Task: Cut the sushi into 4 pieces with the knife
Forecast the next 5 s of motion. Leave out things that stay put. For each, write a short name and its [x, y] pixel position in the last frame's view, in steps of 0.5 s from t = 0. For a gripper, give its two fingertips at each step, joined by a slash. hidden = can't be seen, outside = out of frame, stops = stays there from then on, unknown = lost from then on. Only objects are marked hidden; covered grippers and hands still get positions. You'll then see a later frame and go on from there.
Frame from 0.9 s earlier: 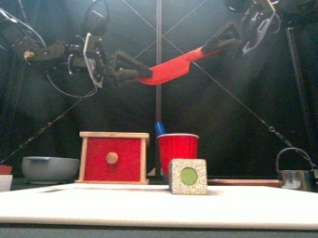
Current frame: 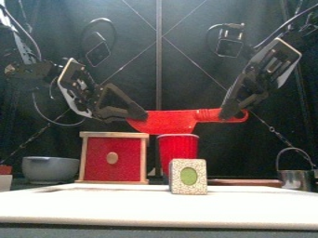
red plastic knife: [181, 120] [181, 135] [186, 143] [189, 154] [189, 167] [188, 147] [190, 127] [195, 142] [197, 172] [192, 155] [188, 137]
toy sushi roll: [187, 176] [187, 176] [187, 176] [190, 176] [193, 176] stops
left gripper: [148, 117]/[145, 118] [145, 127]/[142, 127] [150, 137]/[147, 136] [153, 152]/[149, 151] [150, 168]/[147, 166] [153, 143]/[149, 143] [155, 122]/[151, 122] [158, 140]/[154, 139] [158, 170]/[154, 168] [155, 153]/[152, 152] [153, 135]/[150, 135]
right gripper: [222, 119]/[219, 116] [224, 141]/[222, 137] [231, 147]/[227, 143] [236, 154]/[231, 150] [237, 164]/[233, 160] [234, 148]/[230, 143] [239, 130]/[235, 126] [247, 143]/[241, 138] [251, 174]/[244, 169] [243, 156]/[238, 151] [235, 137]/[231, 133]

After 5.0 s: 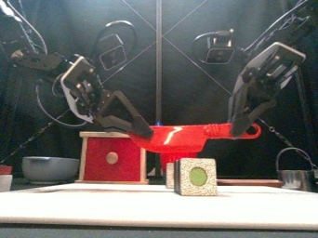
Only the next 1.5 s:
red plastic knife: [188, 137] [198, 140] [204, 156] [205, 174]
left gripper: [153, 135]/[150, 135] [158, 137]/[154, 137] [161, 153]/[157, 152] [161, 174]/[157, 171]
right gripper: [235, 137]/[231, 133] [253, 143]/[246, 138] [265, 161]/[256, 155] [267, 181]/[257, 174]

